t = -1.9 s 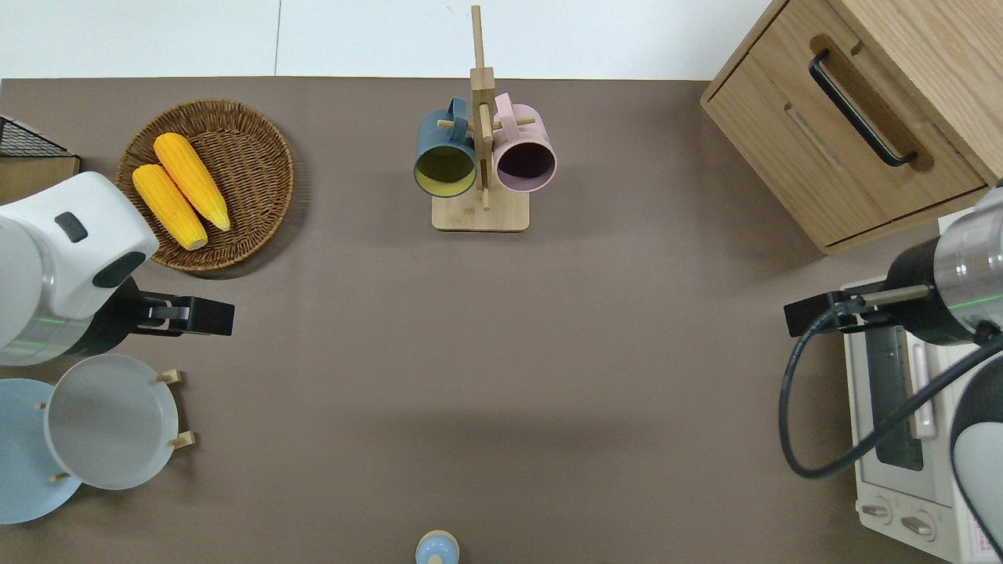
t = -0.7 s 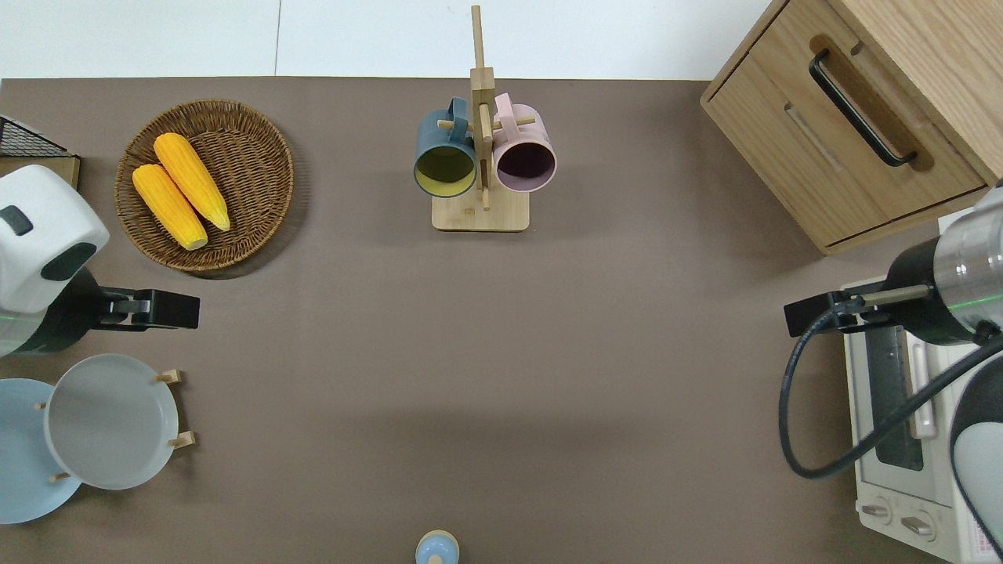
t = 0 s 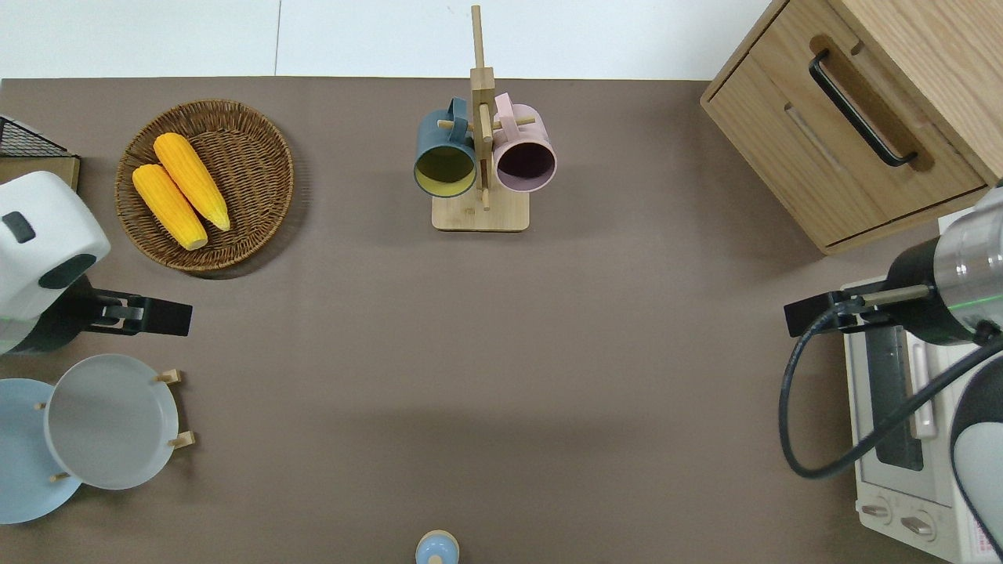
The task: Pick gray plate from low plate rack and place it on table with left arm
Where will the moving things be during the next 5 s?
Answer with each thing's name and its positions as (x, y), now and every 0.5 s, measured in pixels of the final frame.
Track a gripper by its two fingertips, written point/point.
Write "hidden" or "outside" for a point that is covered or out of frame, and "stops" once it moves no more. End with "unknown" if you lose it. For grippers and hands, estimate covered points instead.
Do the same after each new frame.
left gripper: (191, 310)/(188, 332) (140, 321)/(136, 342) (88, 331)/(84, 351) (51, 343)/(47, 362) (73, 360)/(68, 378) (93, 377)/(88, 394) (102, 385)/(97, 402) (111, 393)/(108, 410) (109, 396)/(105, 413) (99, 394)/(95, 412) (95, 393)/(90, 410)

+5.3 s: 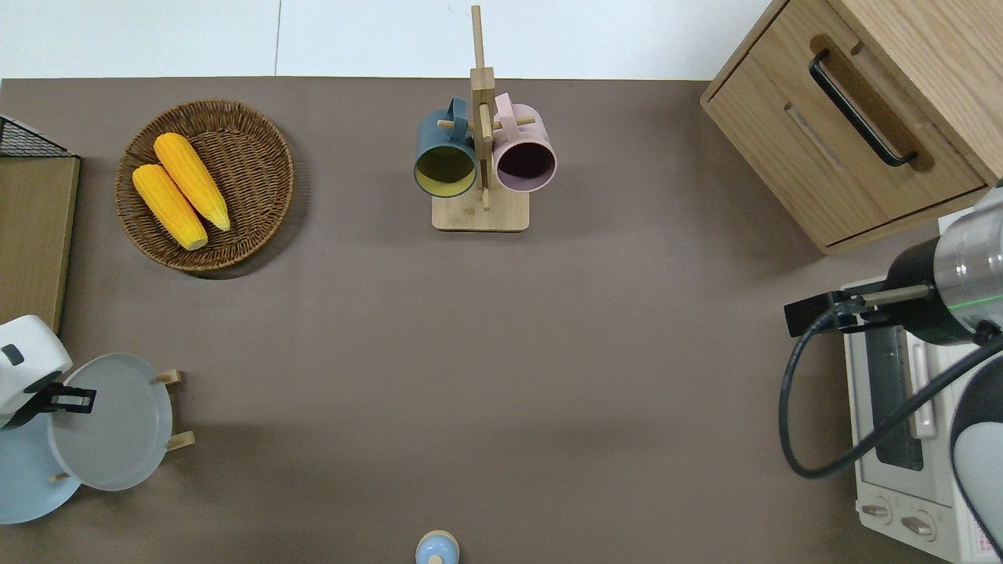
gray plate: (110, 421) (104, 421) (135, 419) (182, 414) (224, 416) (266, 418) (290, 420) (287, 423) (290, 423) stops
left gripper: (96, 393)/(91, 410) (93, 380)/(89, 400) (110, 377)/(106, 397) (144, 377)/(142, 394) (190, 380)/(187, 395) (235, 383)/(233, 397) (262, 387)/(259, 401) (266, 389)/(263, 402) (266, 385)/(263, 398) (248, 368)/(245, 382) (202, 335)/(201, 349)

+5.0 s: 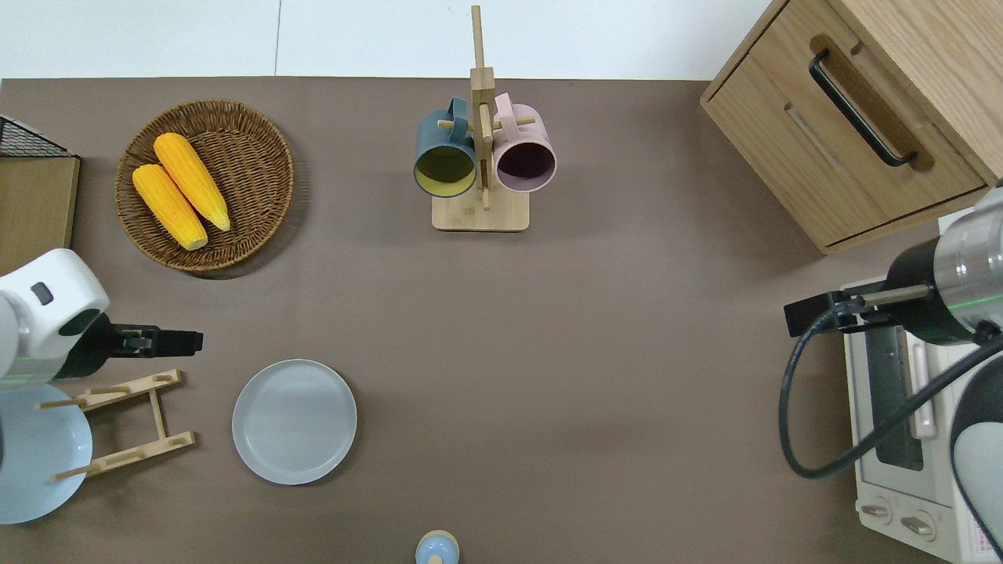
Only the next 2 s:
left gripper: (202, 335)/(201, 349) (161, 327)/(160, 344) (120, 342)/(117, 359) (114, 334)/(111, 352) (131, 334)/(128, 352)

